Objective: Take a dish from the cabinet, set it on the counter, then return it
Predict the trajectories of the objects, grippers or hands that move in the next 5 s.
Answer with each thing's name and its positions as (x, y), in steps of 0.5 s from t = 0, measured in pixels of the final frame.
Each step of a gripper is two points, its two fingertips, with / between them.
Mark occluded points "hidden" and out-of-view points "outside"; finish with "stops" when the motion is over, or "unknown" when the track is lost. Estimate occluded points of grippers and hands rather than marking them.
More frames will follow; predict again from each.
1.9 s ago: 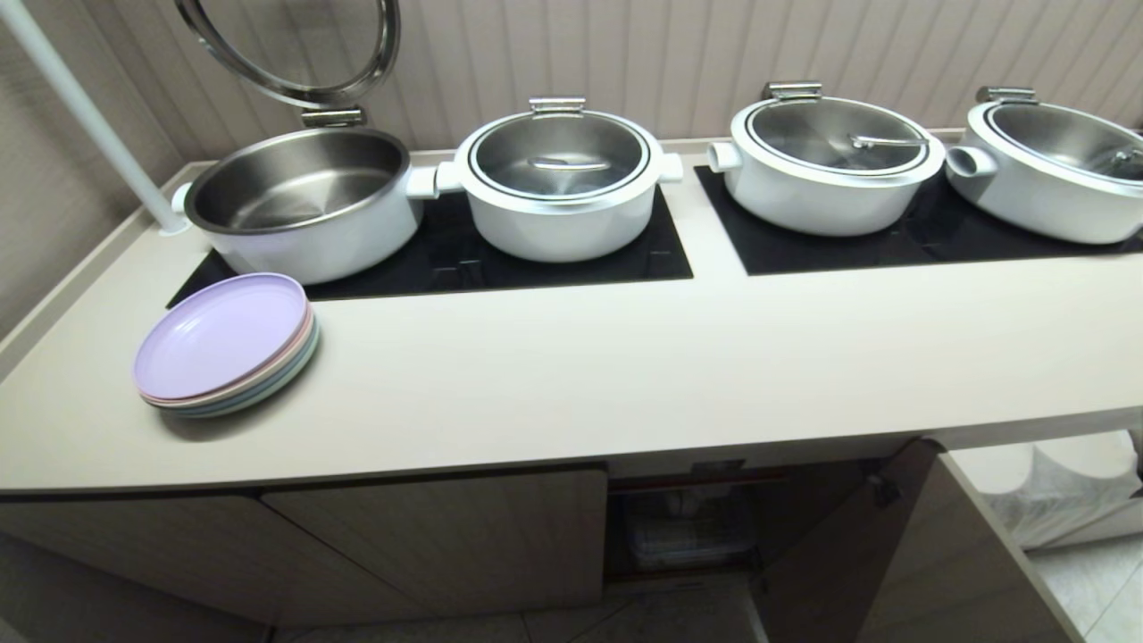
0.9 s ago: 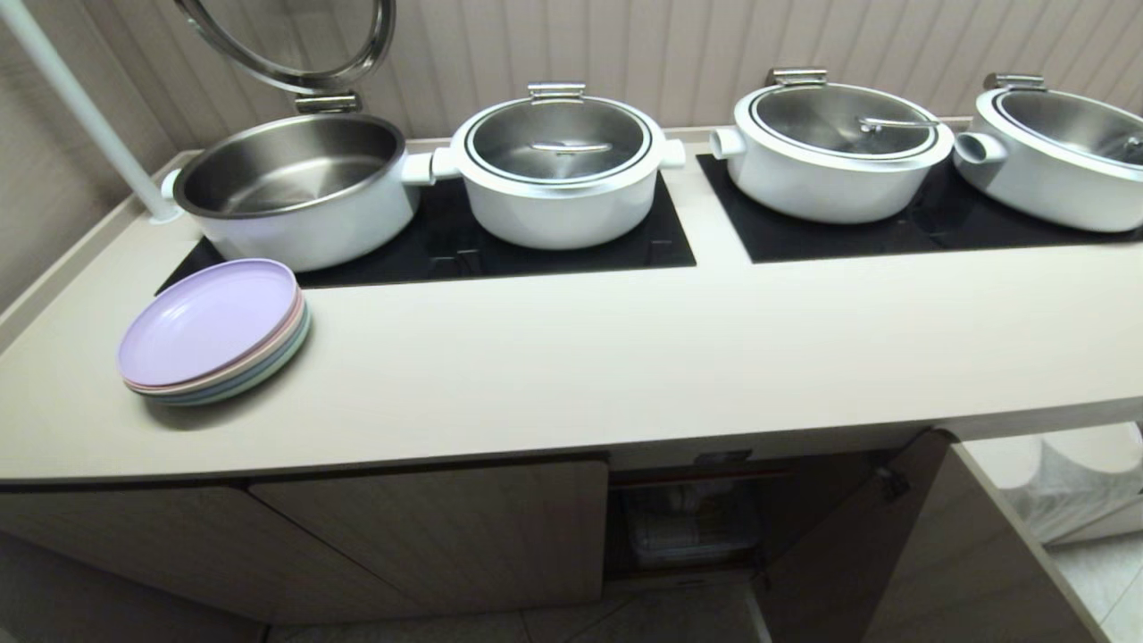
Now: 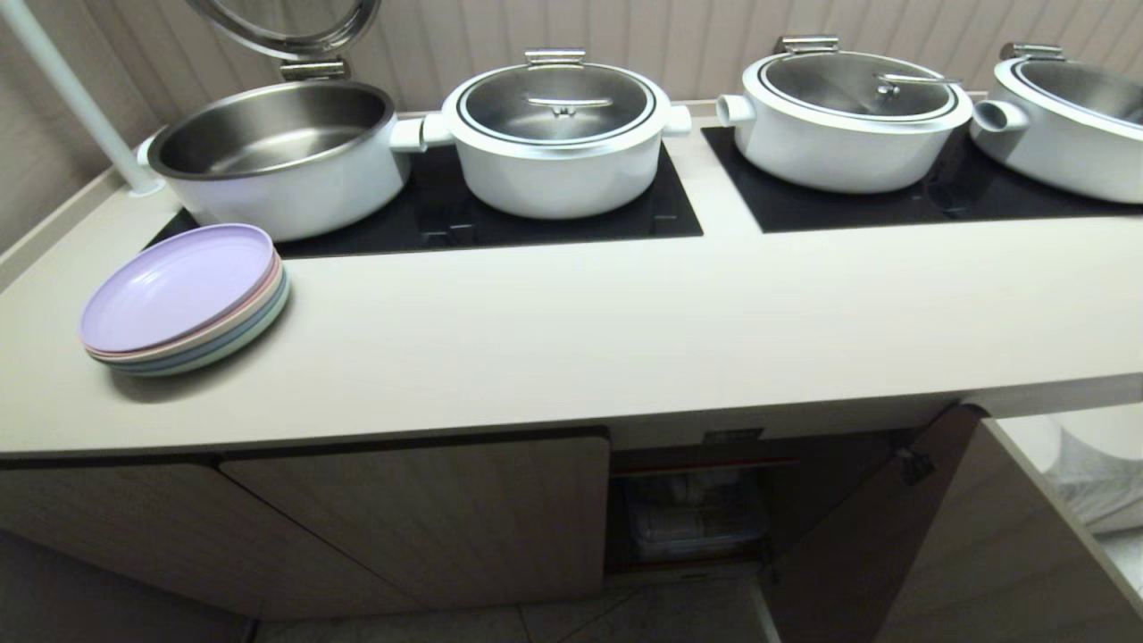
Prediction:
white bowl: hidden hidden hidden hidden hidden hidden hidden hidden hidden (957, 641) (916, 623)
robot's right gripper: outside outside outside outside outside outside outside outside outside outside (939, 631)/(944, 629)

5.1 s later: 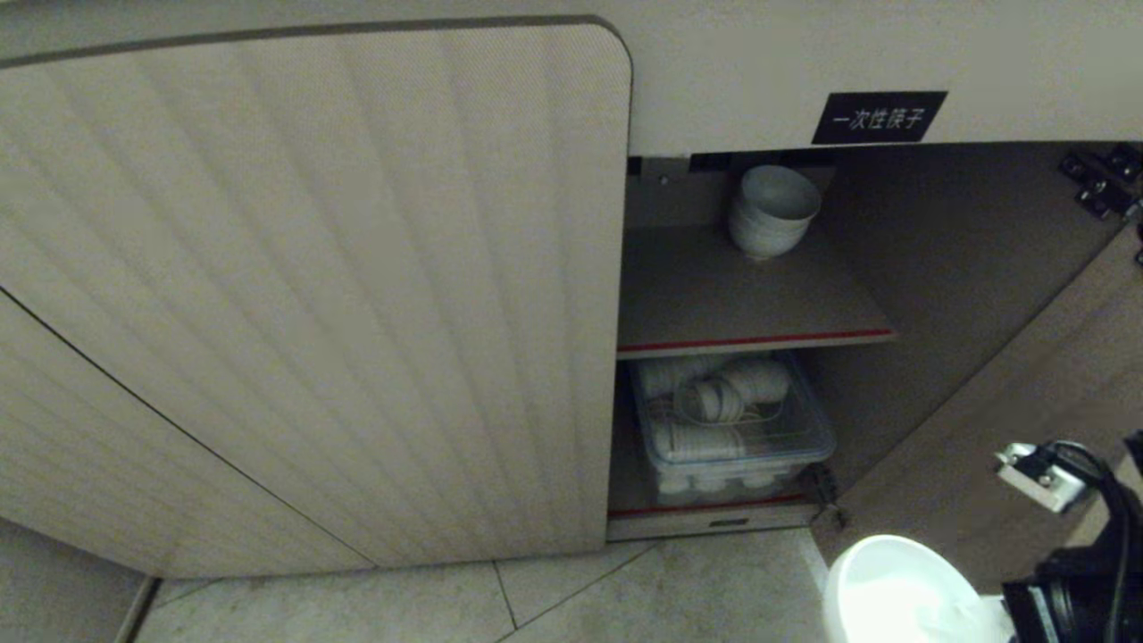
white bowl: (904, 618) (833, 547) (784, 480) (773, 453) (763, 426) (755, 399) (753, 375) (752, 359) (750, 344) (748, 329) (745, 314)
robot's right gripper: (922, 611)/(928, 610) (848, 538)/(855, 539) (810, 491)/(817, 494) (786, 459)/(793, 463) (787, 448)/(794, 452) (785, 424)/(791, 429) (783, 404)/(789, 409) (786, 388)/(791, 394) (785, 370)/(790, 375) (780, 354)/(785, 359) (779, 337)/(784, 342)

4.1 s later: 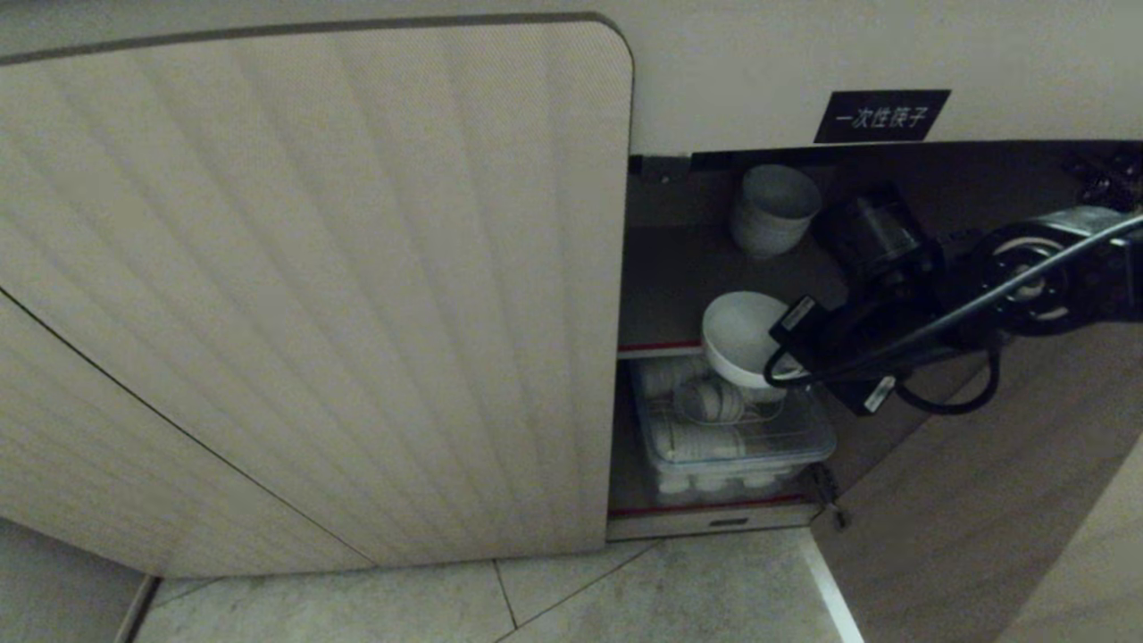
white bowl: (750, 339) (747, 325) (745, 310) (742, 299) (740, 296) (743, 291) stops
robot's right gripper: (783, 366)/(789, 371) (781, 350)/(786, 355) (778, 334)/(783, 338) (766, 321)/(771, 325) stops

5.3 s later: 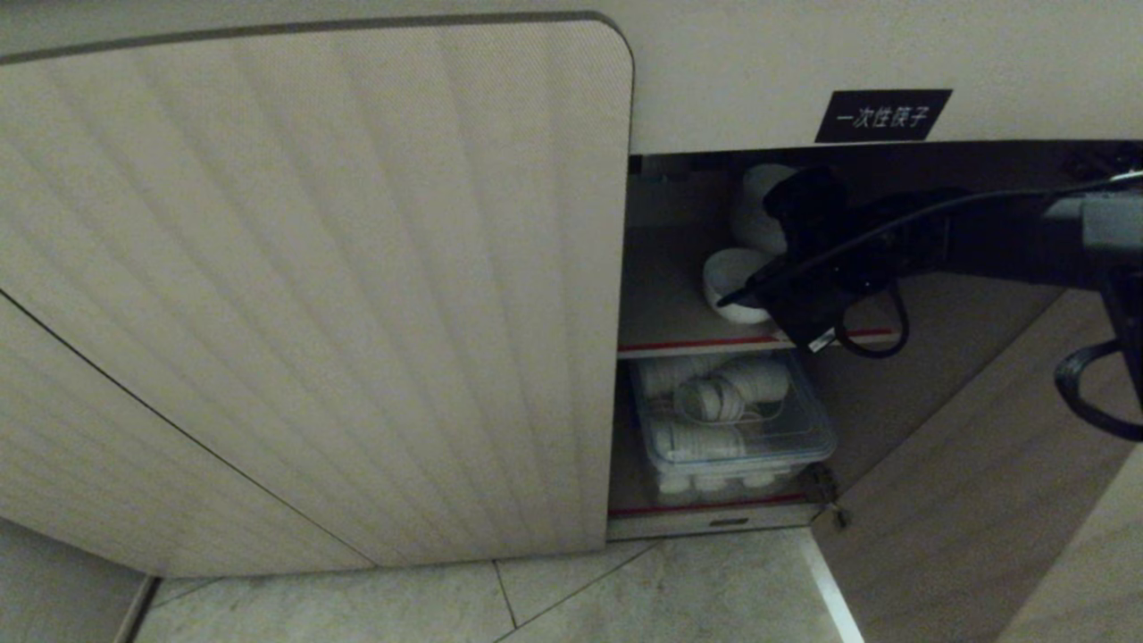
robot's right gripper: (759, 310)/(775, 329) (748, 298)/(786, 341) (747, 294)/(797, 344) (746, 283)/(801, 334) (747, 264)/(802, 316) (744, 251)/(800, 301) (741, 245)/(803, 287) (742, 236)/(808, 271) (745, 239)/(812, 273) (760, 246)/(800, 265) (779, 251)/(781, 253)

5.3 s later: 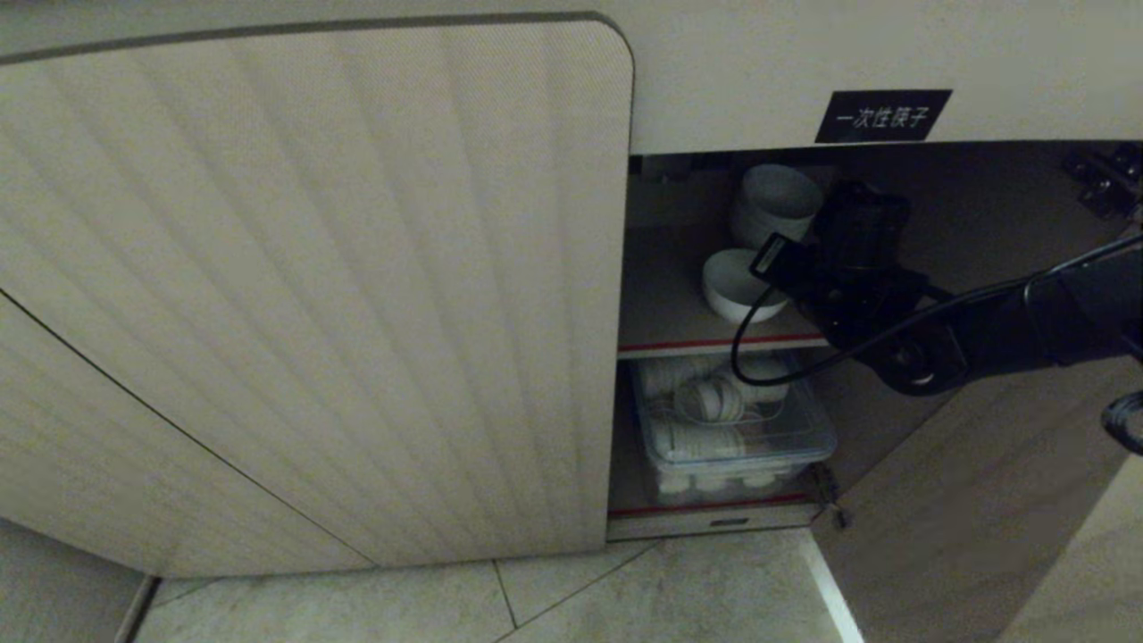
robot's right gripper: (779, 251)/(781, 252) (780, 259)/(782, 260) (785, 271)/(787, 272) (803, 282)/(806, 284) (826, 293)/(828, 294) (851, 316)/(855, 317) (869, 336)/(872, 337) (887, 371)/(890, 372) (921, 411)/(925, 411) (957, 451)/(961, 451) (994, 498)/(998, 498)

